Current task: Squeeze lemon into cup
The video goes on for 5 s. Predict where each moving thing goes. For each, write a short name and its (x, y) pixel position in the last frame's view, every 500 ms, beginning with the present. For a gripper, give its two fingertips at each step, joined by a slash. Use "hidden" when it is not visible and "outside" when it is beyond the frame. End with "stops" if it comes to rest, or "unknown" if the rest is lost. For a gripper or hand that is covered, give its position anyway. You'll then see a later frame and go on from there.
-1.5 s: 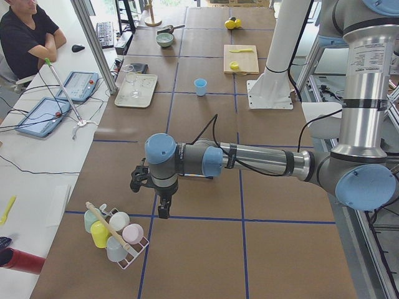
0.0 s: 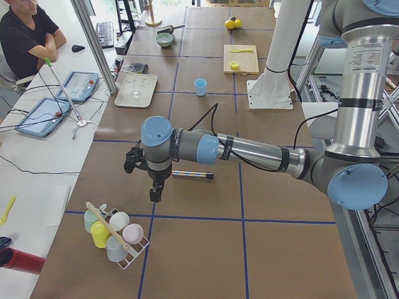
robot's left gripper: (158, 198)/(165, 177) (156, 176)/(164, 158) (158, 167)/(165, 149) (159, 166)/(166, 148) (159, 168)/(166, 150) stops
robot's right gripper: (193, 7)/(193, 1) (198, 16)/(199, 10) (204, 26)/(204, 20) (217, 40)/(218, 33) (230, 52)/(231, 46) (234, 59)/(234, 53) (235, 64)/(235, 57) (235, 67)/(235, 60) (235, 68)/(235, 61) stops

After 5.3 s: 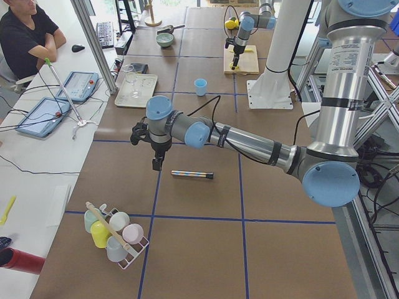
yellow lemon slice: (234, 64) (234, 64) (234, 64) (234, 64) (234, 64) (233, 63) (232, 62) (231, 58) (223, 61) (215, 64) (206, 68)
robot's right gripper: (232, 70)/(233, 63) (231, 71)/(232, 63) (231, 70)/(232, 64) (231, 70)/(231, 64) (230, 70)/(231, 65) (230, 69)/(230, 65) (227, 67)/(228, 63) (227, 63)/(228, 59) (225, 55)/(227, 51) (215, 59)/(217, 55) (201, 73)/(203, 69)

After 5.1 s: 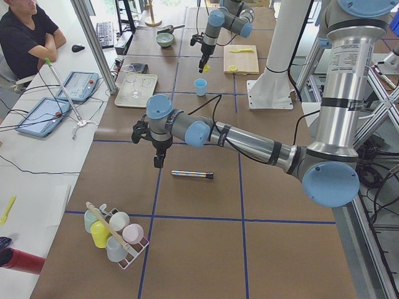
yellow lemon slice: (205, 68) (199, 74) hidden hidden hidden hidden hidden hidden hidden hidden hidden
robot's left gripper: (161, 166)/(166, 148) (161, 166)/(166, 148) (161, 166)/(166, 148) (160, 166)/(166, 148) (160, 164)/(165, 147) (166, 157)/(170, 141) (172, 167)/(174, 151) (174, 176)/(176, 160) (182, 180)/(184, 165) (185, 182)/(187, 167) (185, 182)/(187, 168)
robot's right gripper: (200, 74)/(202, 70) (193, 80)/(196, 76) (195, 83)/(198, 78) (196, 83)/(199, 78) (195, 83)/(200, 75) (188, 67)/(192, 60) (180, 42)/(183, 35) (178, 19)/(179, 15) (179, 13)/(179, 9) stops

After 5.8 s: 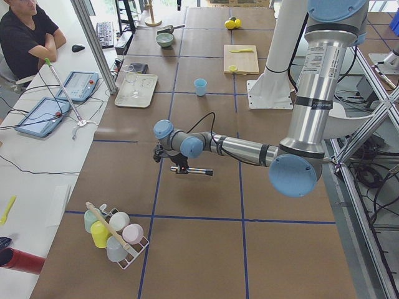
steel muddler with black tip: (191, 171) (181, 147) (171, 123) (161, 100) (168, 82) (177, 64) (184, 62) (192, 61) (196, 61) (198, 64) (198, 68)
robot's left gripper: (186, 173)/(187, 168) (173, 152)/(174, 148) (158, 127)/(160, 123) (154, 98)/(157, 95) (160, 80)/(163, 76) (173, 64)/(175, 60) (181, 60)/(182, 56) (189, 59)/(190, 56) (194, 59)/(196, 56) (195, 64)/(196, 61) (195, 67)/(196, 64)
robot's right gripper: (178, 12)/(179, 8) (178, 12)/(179, 8) (179, 12)/(180, 8) (181, 12)/(183, 8) (183, 10)/(185, 6) stops

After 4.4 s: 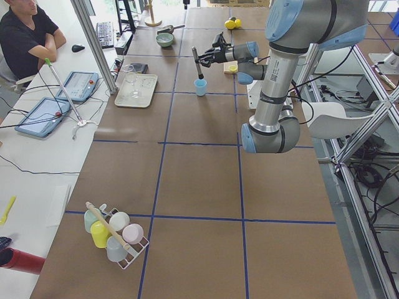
steel muddler with black tip: (198, 63) (198, 67) (197, 70) (197, 74) (196, 70) (195, 64) (187, 69) (179, 75) (176, 86) (178, 106) (181, 127)
robot's left gripper: (195, 62)/(196, 59) (195, 66)/(196, 63) (194, 69)/(196, 66) (194, 73)/(195, 70) (194, 73)/(195, 70) (192, 62)/(193, 59) (183, 53)/(185, 50) (172, 68)/(174, 66) (168, 85)/(171, 82) (168, 105)/(171, 102) (176, 126)/(177, 123)

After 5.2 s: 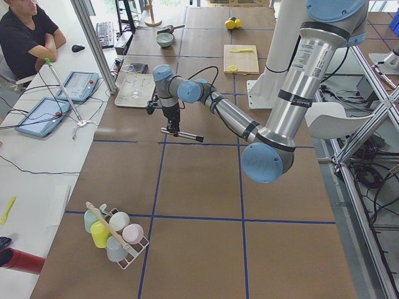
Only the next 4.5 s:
steel muddler with black tip: (182, 135) (182, 144) (182, 154) (182, 159) (183, 161) (184, 162) (185, 163) hidden hidden hidden
robot's left gripper: (176, 136)/(178, 132) (177, 153)/(178, 149) (177, 161)/(178, 158) (178, 162)/(178, 158) (178, 164)/(179, 155) (172, 160)/(175, 147) (145, 158)/(152, 143) (143, 183)/(153, 165) (163, 217)/(170, 196) (163, 216)/(168, 194)

